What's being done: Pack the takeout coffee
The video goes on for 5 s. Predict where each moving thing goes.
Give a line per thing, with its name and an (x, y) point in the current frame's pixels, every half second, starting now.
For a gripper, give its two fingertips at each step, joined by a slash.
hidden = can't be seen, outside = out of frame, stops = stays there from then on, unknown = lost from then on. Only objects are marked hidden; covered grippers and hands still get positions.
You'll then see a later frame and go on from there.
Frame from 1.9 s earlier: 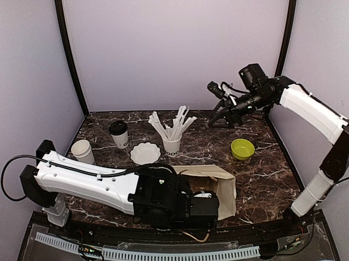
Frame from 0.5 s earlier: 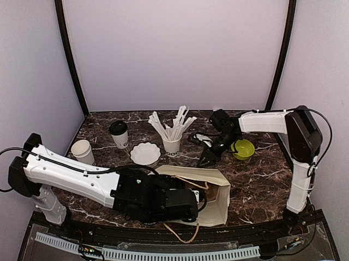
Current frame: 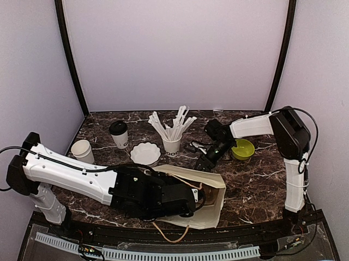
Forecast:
cream paper bag with handles: (190, 197) (187, 196) (187, 195) (186, 197) (179, 205) (180, 201) (188, 196) (199, 183) (199, 177) (197, 176) (203, 168)
brown cardboard cup carrier: (193, 191) (193, 192) (195, 196) (196, 200) (189, 206) (193, 203) (199, 199) (200, 190) (198, 186) hidden hidden
white coffee cup with black lid: hidden hidden hidden hidden hidden hidden hidden hidden hidden (208, 158) (204, 133)
robot's left gripper: (169, 175)/(171, 196) (169, 174)/(171, 195) (175, 171)/(177, 193) (173, 173)/(175, 195) (166, 180)/(170, 202) (163, 176)/(171, 199) (174, 175)/(183, 196) (182, 165)/(193, 184) (181, 165)/(193, 183) (190, 155)/(202, 177) (189, 128)/(206, 152)
robot's right gripper: (193, 175)/(196, 172) (191, 176)/(193, 173) (191, 176)/(193, 173) (190, 181)/(190, 179) (188, 178)/(187, 175) (192, 171)/(192, 167) (212, 128)/(210, 117) (227, 147)/(213, 124) (205, 140)/(204, 139) (206, 127)/(206, 126) (212, 118)/(212, 118)

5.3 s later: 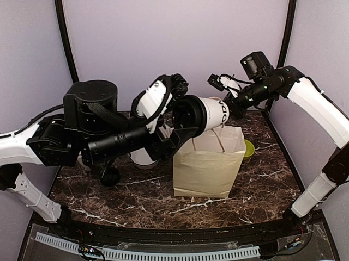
cream paper bag with handles: (208, 162) (209, 158) (210, 158) (210, 157) (210, 157) (210, 157) (210, 157) (209, 155) (207, 149) stops
white coffee cup with black lid: (202, 114) (135, 126) (126, 176) (130, 177) (131, 178) (132, 176) (134, 175) stops
robot's left gripper: (176, 105)/(196, 129) (101, 111)/(118, 122) (113, 164)/(129, 174) (118, 164)/(134, 171) (120, 164)/(136, 172) (120, 150)/(136, 158) (168, 124)/(181, 146) (205, 122)/(212, 137) (213, 82)/(213, 82) (208, 81)/(208, 82) (208, 95)/(209, 95)
robot's right gripper: (217, 112)/(217, 112) (220, 110)/(220, 109) (218, 110)/(219, 109) (217, 109)/(217, 109) (215, 110)/(215, 109) (213, 109)/(213, 109) (213, 110)/(213, 110) (213, 111)/(213, 110) (217, 88)/(217, 88) (218, 83)/(218, 82) (216, 90)/(217, 89)

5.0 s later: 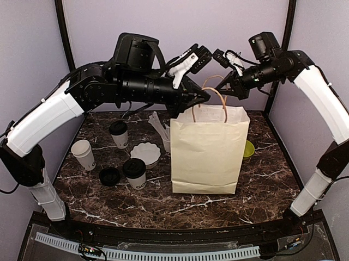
cream paper bag with handles: (208, 150) (205, 155) (202, 160) (201, 162) (205, 142) (205, 154) (216, 164) (216, 164) (216, 162) (220, 160) (226, 190)
brown cardboard cup carrier: hidden hidden hidden hidden hidden hidden hidden hidden hidden (214, 172) (216, 181)
robot's left gripper: (208, 97)/(209, 98) (197, 117)/(206, 140) (175, 115)/(180, 142) (191, 136)/(195, 151) (202, 116)/(202, 116) (202, 107)/(204, 114) (182, 124)/(188, 148) (161, 103)/(173, 124) (145, 109)/(160, 125) (133, 125)/(150, 141) (120, 149)/(138, 163)
robot's right gripper: (216, 91)/(216, 91) (215, 110)/(220, 100) (216, 115)/(219, 104) (217, 122)/(217, 111) (215, 94)/(215, 93) (216, 93)/(216, 91) (215, 122)/(219, 107) (223, 119)/(225, 107) (219, 108)/(219, 108) (224, 111)/(224, 110) (233, 153)/(233, 152)

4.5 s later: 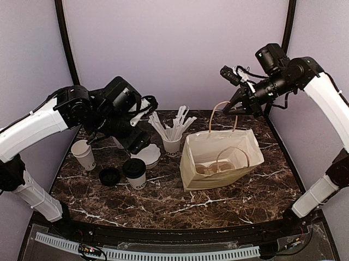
cream paper bag with handles: (220, 160) (226, 190) (226, 191) (225, 192) (225, 192) (225, 192) (225, 192) (224, 189) stops
brown cardboard cup carrier: (214, 172) (216, 182) stops
white coffee cup with black lid: (135, 173) (135, 173) (135, 173) (135, 173) (135, 173) (135, 173) (135, 173) (136, 164) (161, 154) (192, 174) (208, 177)
robot's left gripper: (132, 127)/(149, 144) (119, 150)/(137, 164) (120, 158)/(138, 171) (117, 156)/(138, 167) (120, 158)/(140, 167) (125, 160)/(143, 168) (126, 162)/(142, 170) (126, 149)/(141, 156) (143, 137)/(154, 154) (178, 152)/(187, 179) (194, 154)/(203, 183)
robot's right gripper: (224, 113)/(224, 112) (234, 155)/(233, 155) (236, 162)/(235, 162) (232, 162)/(232, 162) (230, 161)/(230, 161) (229, 161)/(229, 160) (229, 160)/(228, 159) (221, 156)/(221, 155) (220, 153)/(219, 152) stops

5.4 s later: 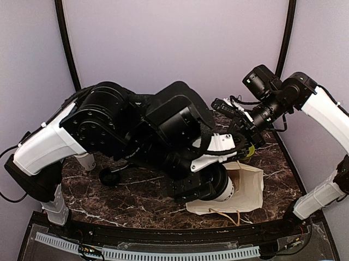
cream paper bag with handles: (224, 188) (223, 188) (219, 190) (220, 191) (219, 192) (218, 193) (217, 194) (216, 194) (214, 194) (214, 193) (210, 194)
brown cardboard cup carrier: (214, 182) (214, 182) hidden hidden hidden (212, 182) (212, 182) (213, 184) (214, 187) (215, 188) (215, 190)
robot's left gripper: (206, 163)/(212, 193) (214, 169)/(218, 198) (206, 175)/(207, 200) (198, 174)/(199, 198) (196, 177)/(197, 200) (195, 178)/(196, 200) (194, 175)/(196, 197) (194, 175)/(196, 197) (193, 174)/(195, 195) (196, 174)/(198, 195) (195, 173)/(197, 193)
robot's right gripper: (220, 151)/(220, 150) (219, 150)/(219, 149) (220, 151)/(219, 150) (232, 146)/(222, 133) (234, 112)/(233, 105) (214, 138)/(216, 137) (204, 159)/(206, 157) (203, 165)/(205, 164) (202, 168)/(203, 167) (202, 168)/(203, 168) (202, 171)/(203, 170)

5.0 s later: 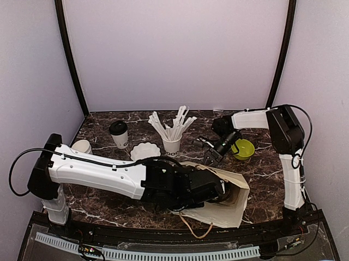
cream paper bag with handles: (210, 194) (208, 195) (210, 190) (215, 181) (216, 171) (217, 169) (219, 169) (219, 168) (216, 168) (216, 169) (222, 170)
brown cardboard cup carrier: (215, 190) (215, 192) (218, 192) (218, 190) (219, 187) hidden hidden hidden (220, 185) hidden hidden
robot's left gripper: (195, 173)/(197, 193) (195, 174)/(197, 195) (196, 174)/(199, 195) (199, 172)/(201, 192) (199, 164)/(203, 181) (201, 162)/(206, 178) (204, 163)/(209, 180) (205, 164)/(211, 180) (204, 160)/(213, 183) (205, 158)/(214, 181) (204, 157)/(213, 178)
robot's right gripper: (202, 171)/(203, 170) (202, 171)/(202, 171) (214, 152)/(217, 151) (227, 140)/(229, 138) (237, 138)/(239, 136) (237, 143)/(238, 142) (237, 144)/(238, 143) (237, 143)/(237, 142) (237, 142)/(237, 141) stops

